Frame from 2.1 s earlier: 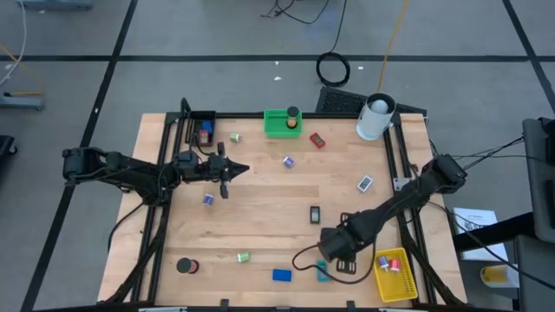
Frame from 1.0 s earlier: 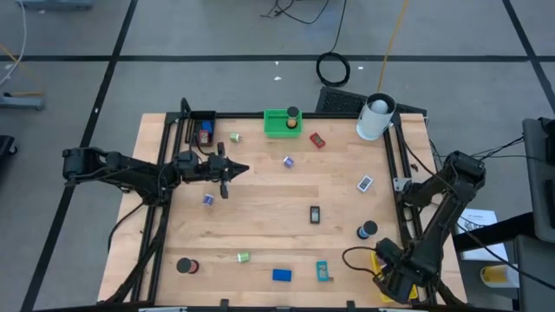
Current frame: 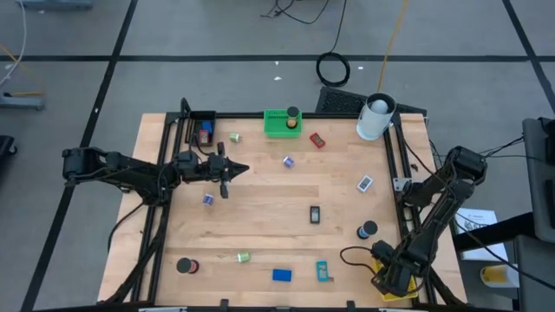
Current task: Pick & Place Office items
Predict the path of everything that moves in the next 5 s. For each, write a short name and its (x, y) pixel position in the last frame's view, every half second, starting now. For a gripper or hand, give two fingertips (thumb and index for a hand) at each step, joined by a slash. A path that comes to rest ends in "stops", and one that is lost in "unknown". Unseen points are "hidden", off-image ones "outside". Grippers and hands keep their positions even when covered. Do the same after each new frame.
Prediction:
robot's left gripper: (249, 167)/(250, 168) (249, 167)/(250, 168) (249, 167)/(250, 168) (249, 167)/(250, 168) (249, 167)/(250, 168) (249, 167)/(249, 168) (252, 169)/(252, 170) (254, 200)/(254, 200) (225, 222)/(225, 232) (209, 239)/(208, 256) (213, 247)/(213, 250)
robot's right gripper: (390, 283)/(398, 275) (388, 264)/(391, 260) (362, 243)/(362, 243) (317, 209)/(317, 208) (326, 175)/(326, 175) (325, 169)/(325, 169) (311, 163)/(311, 162) (306, 158)/(306, 158) (299, 157)/(299, 157) stops

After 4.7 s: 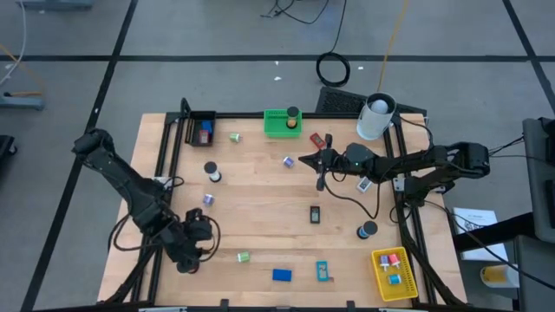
blue rectangular box: (282, 275) (282, 275) (282, 275) (282, 275) (282, 275) (282, 275) (282, 274) (280, 265) (260, 220) (234, 172) hidden
robot's left gripper: (212, 240)/(211, 253) (215, 249)/(214, 253) (217, 251)/(217, 254) (246, 247)/(245, 261) (281, 252)/(279, 275) (283, 257)/(281, 280) (283, 263)/(282, 281) (282, 266)/(280, 277) (266, 218)/(267, 229) (209, 139)/(217, 145) (192, 119)/(200, 121)

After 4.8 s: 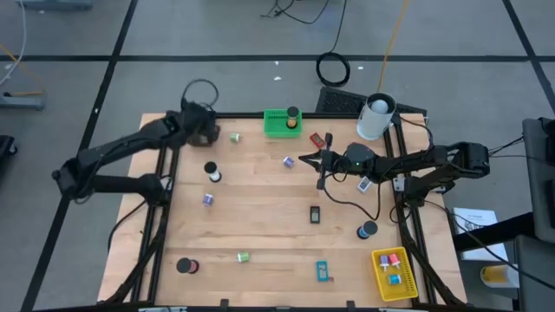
robot's left gripper: (197, 118)/(205, 121) (194, 122)/(202, 123) (200, 121)/(209, 122) (199, 119)/(210, 122) (235, 131)/(236, 132) (244, 154)/(244, 154) (242, 163)/(242, 165) stops
robot's right gripper: (299, 157)/(299, 157) (299, 157)/(299, 157) (299, 157)/(299, 157) (299, 157)/(299, 157) (299, 157)/(299, 157) (299, 157)/(299, 157) (301, 154)/(301, 153) (303, 156)/(303, 156) (306, 163)/(306, 163) (312, 181)/(313, 177) (331, 211)/(336, 197)

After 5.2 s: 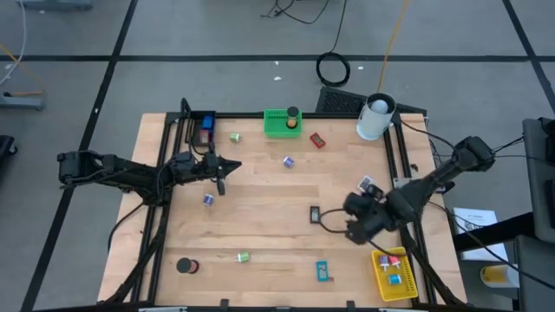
tall blue spool with black ends: hidden (367, 230) (367, 229) (368, 227) (334, 204) hidden (338, 192) (321, 180) (295, 178) (277, 179) (267, 180)
robot's right gripper: (349, 221)/(356, 207) (366, 227)/(377, 210) (367, 233)/(376, 217) (371, 227)/(374, 222) (354, 219)/(355, 219) (324, 200)/(326, 187) (325, 205)/(326, 193) (307, 188)/(309, 179) (284, 179)/(286, 170) (267, 178)/(269, 170) (260, 183)/(262, 173)

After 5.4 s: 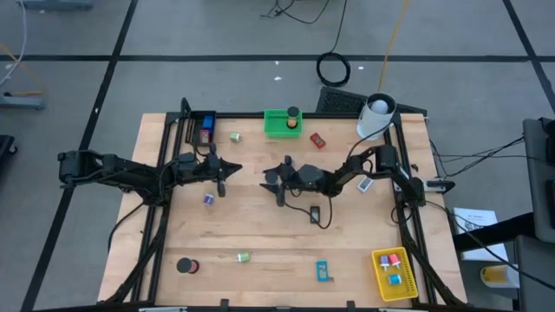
tall blue spool with black ends: (272, 181) (272, 181) (272, 181) (272, 181) (272, 181) (272, 181) (272, 146) (273, 116) stops
human hand: outside outside outside outside outside outside outside (289, 300)/(296, 293) (285, 286)/(295, 278) (284, 280)/(295, 272) (284, 280)/(297, 271)
robot's right gripper: (260, 183)/(263, 171) (266, 180)/(271, 162) (271, 182)/(276, 163) (266, 184)/(269, 166) (263, 184)/(265, 168) (265, 183)/(267, 172) (267, 146)/(271, 135) (268, 112)/(273, 103) stops

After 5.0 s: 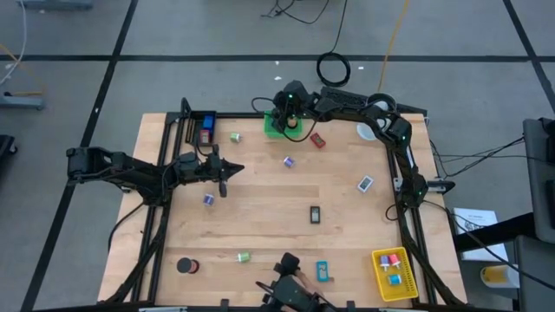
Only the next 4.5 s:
robot's left gripper: (244, 167)/(244, 167) (244, 168)/(244, 168) (244, 168)/(245, 169) (257, 170)/(258, 171) (276, 182)/(276, 183) (272, 199)/(272, 200) (275, 191)/(275, 191) (270, 193)/(270, 194) stops
robot's right gripper: (269, 114)/(275, 104) (269, 103)/(277, 91) (285, 133)/(287, 128) (313, 147)/(313, 147) (315, 157)/(315, 157) (317, 152)/(317, 151) (302, 164)/(307, 156) (287, 164)/(296, 151) (284, 165)/(291, 154) (286, 163)/(290, 158)

